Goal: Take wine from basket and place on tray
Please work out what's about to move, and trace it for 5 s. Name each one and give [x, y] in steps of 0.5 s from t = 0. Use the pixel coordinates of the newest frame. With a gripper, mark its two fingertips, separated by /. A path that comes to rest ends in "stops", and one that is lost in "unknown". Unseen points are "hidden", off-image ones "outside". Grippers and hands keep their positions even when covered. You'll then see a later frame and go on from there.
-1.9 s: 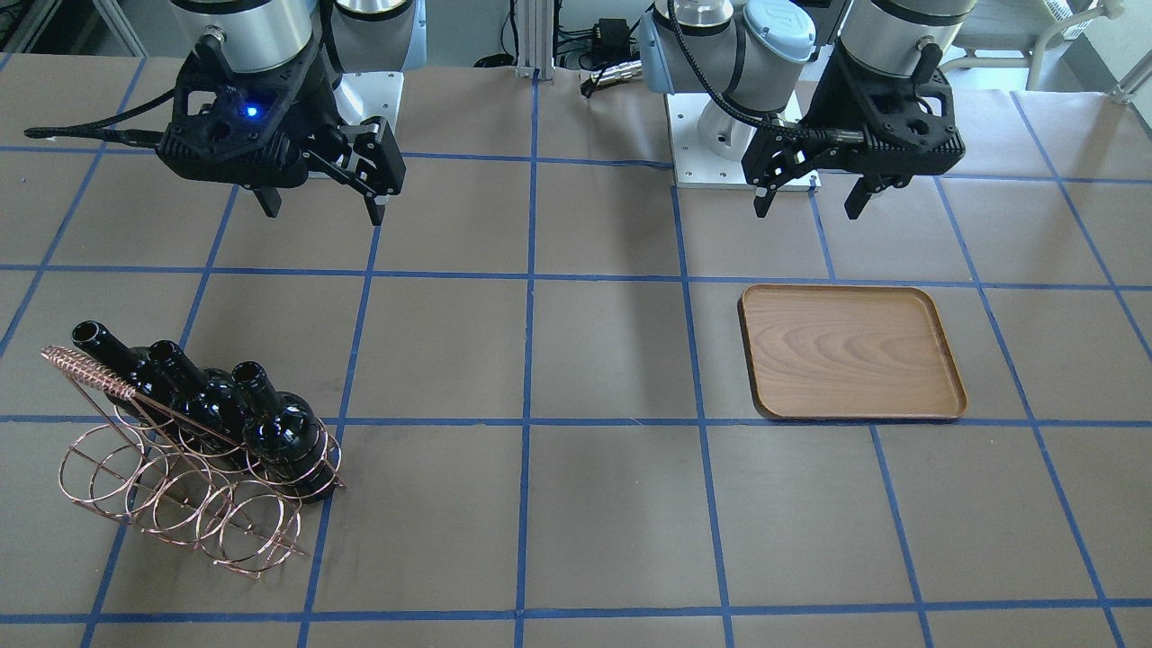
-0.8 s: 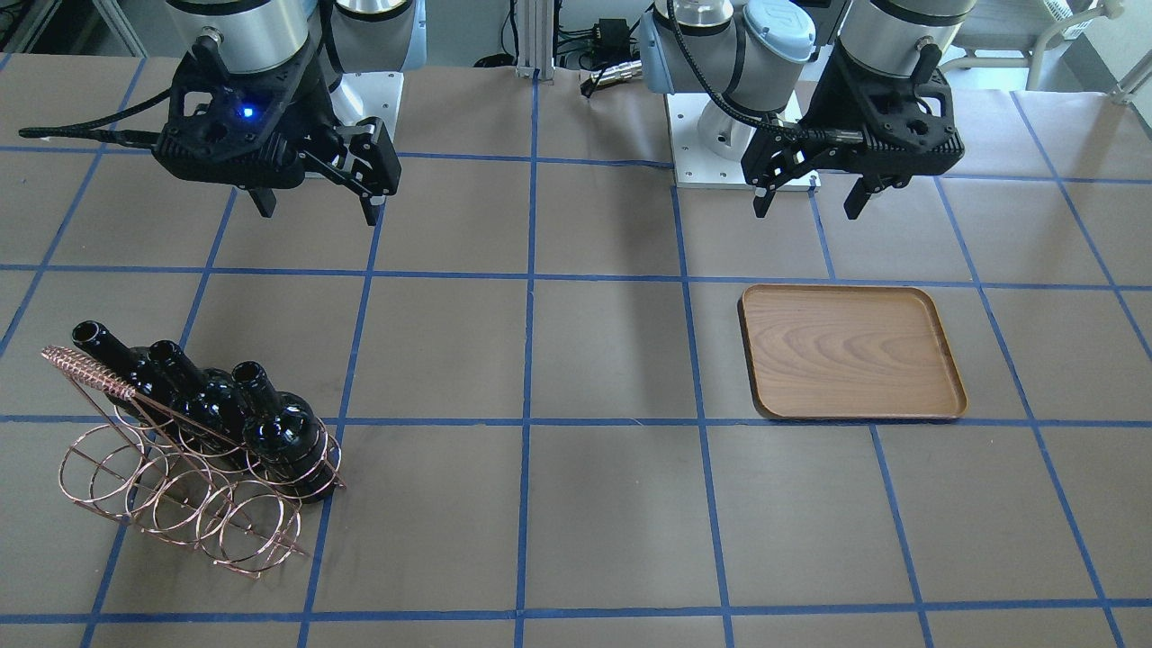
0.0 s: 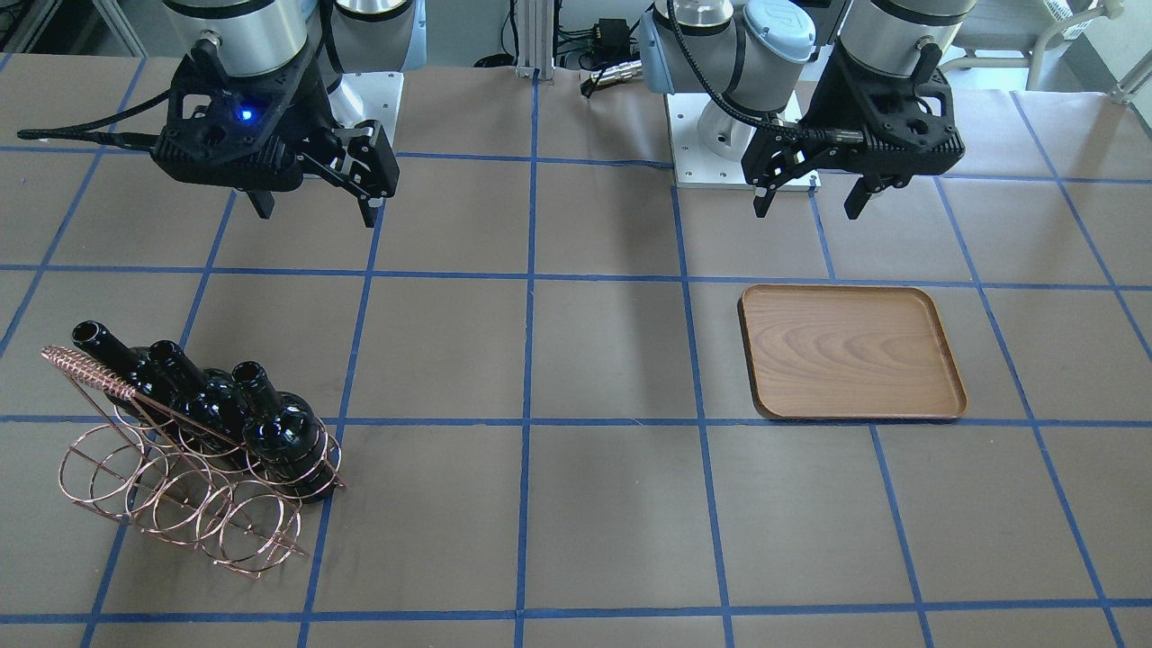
dark wine bottle: [207, 409] [207, 409] [207, 409] [207, 409] [207, 409] [207, 409] [207, 409] [196, 398] [193, 347] [258, 280] [390, 258]
robot's right gripper: [366, 221]/[270, 212] [360, 225]/[263, 216] [226, 272]/[137, 254] [198, 343]/[116, 324] [199, 365]/[128, 348] [201, 378]/[140, 364] [192, 378]/[152, 369] [163, 375]/[133, 368] [126, 304]/[91, 295] [208, 203]/[173, 194] [387, 182]/[355, 172]

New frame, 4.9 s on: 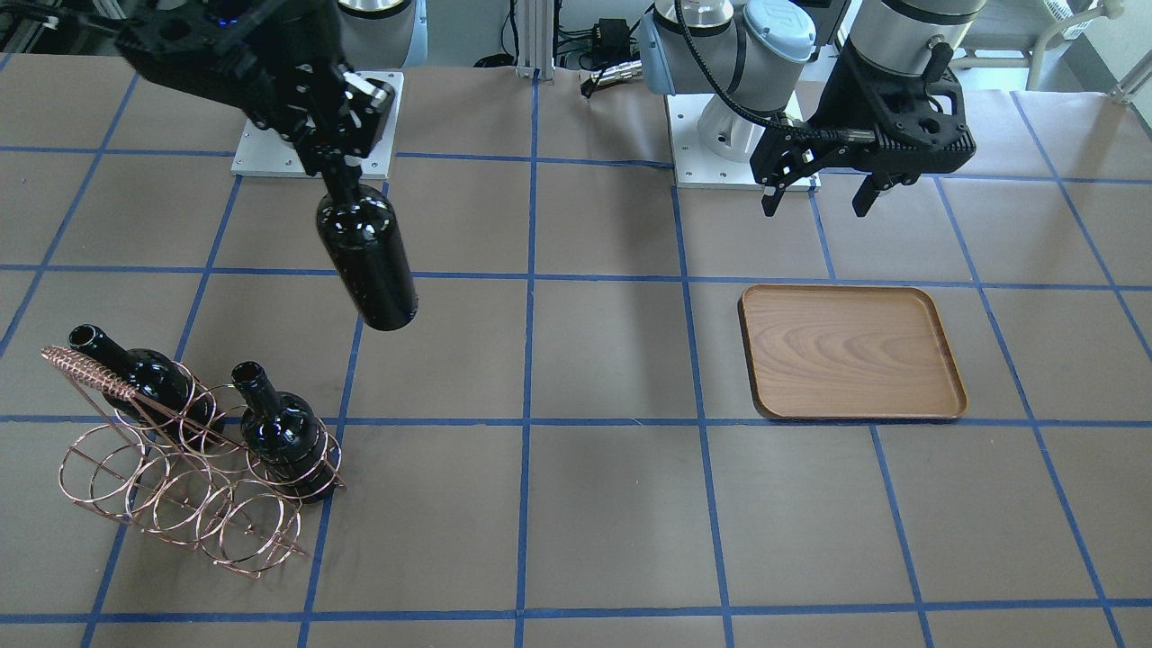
dark wine bottle: [365, 252] [453, 273] [540, 295] [610, 311] [616, 309] stops
robot's left gripper: [853, 211]/[770, 212] [854, 210]/[771, 211] [874, 209]/[790, 213] [912, 210]/[830, 220] [914, 210]/[833, 220] [915, 211]/[834, 221] [915, 211]/[834, 221] [914, 214]/[833, 224] [909, 221]/[830, 231] [867, 226]/[784, 231] [773, 231]/[688, 226]
robot's right gripper: [341, 182]/[308, 172] [499, 211]/[470, 200] [596, 260]/[570, 251] [625, 267]/[600, 259] [628, 266]/[603, 258] [633, 269]/[608, 261] [634, 269]/[609, 261] [652, 272]/[592, 254] [602, 283]/[521, 266] [448, 272]/[354, 261] [374, 246]/[276, 233]

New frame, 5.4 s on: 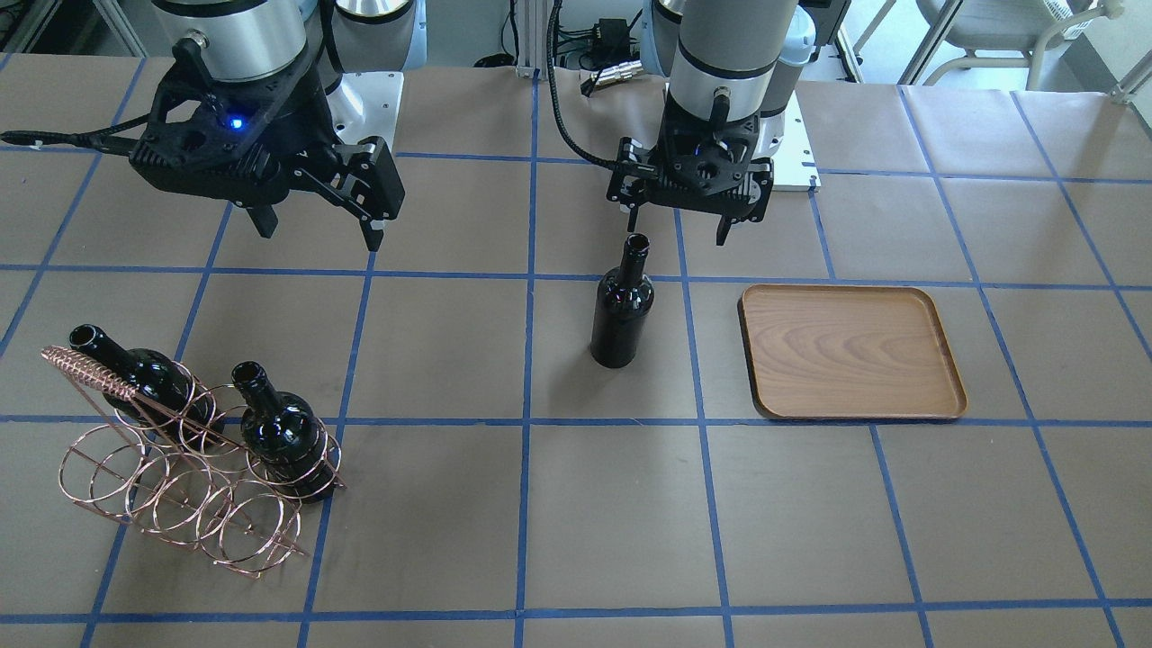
dark wine bottle: [621, 308] [621, 308] [621, 308] [621, 308] [631, 307] [658, 303] [692, 302] [763, 309] [835, 316] [898, 323] [893, 325]
robot's left gripper: [717, 239]/[636, 228] [682, 259]/[606, 244] [668, 277]/[599, 262] [664, 278]/[604, 264] [650, 276]/[620, 268] [649, 271]/[625, 266] [718, 260]/[691, 256] [862, 273]/[833, 270] [941, 280]/[914, 276] [950, 286]/[924, 282] [941, 288]/[916, 285]
robot's right gripper: [370, 245]/[272, 232] [371, 246]/[274, 233] [372, 246]/[275, 233] [372, 245]/[276, 233] [373, 245]/[276, 233] [373, 245]/[277, 233] [339, 247]/[236, 238] [308, 246]/[203, 240] [295, 247]/[189, 242] stops

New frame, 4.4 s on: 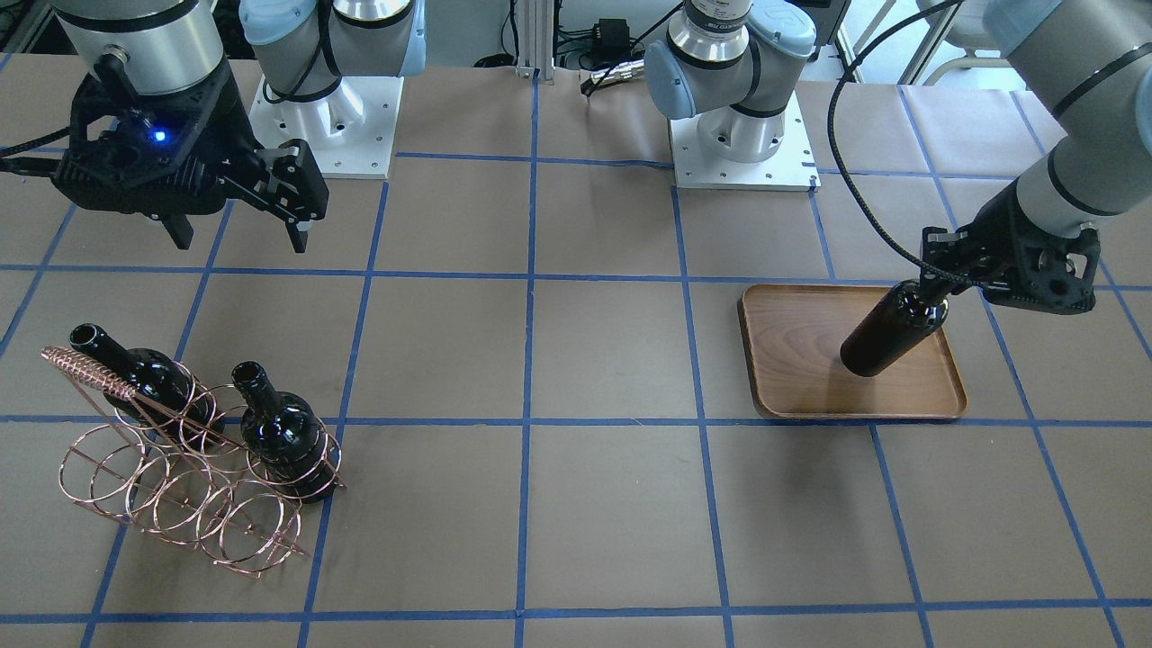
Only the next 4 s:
robot's left gripper: [951, 285]/[925, 282] [941, 288]/[916, 285] [946, 289]/[909, 284] [983, 266]/[907, 266] [927, 246]/[845, 252] [846, 240]/[762, 239] [834, 226]/[750, 222] [840, 222]/[755, 218] [859, 215]/[772, 215]

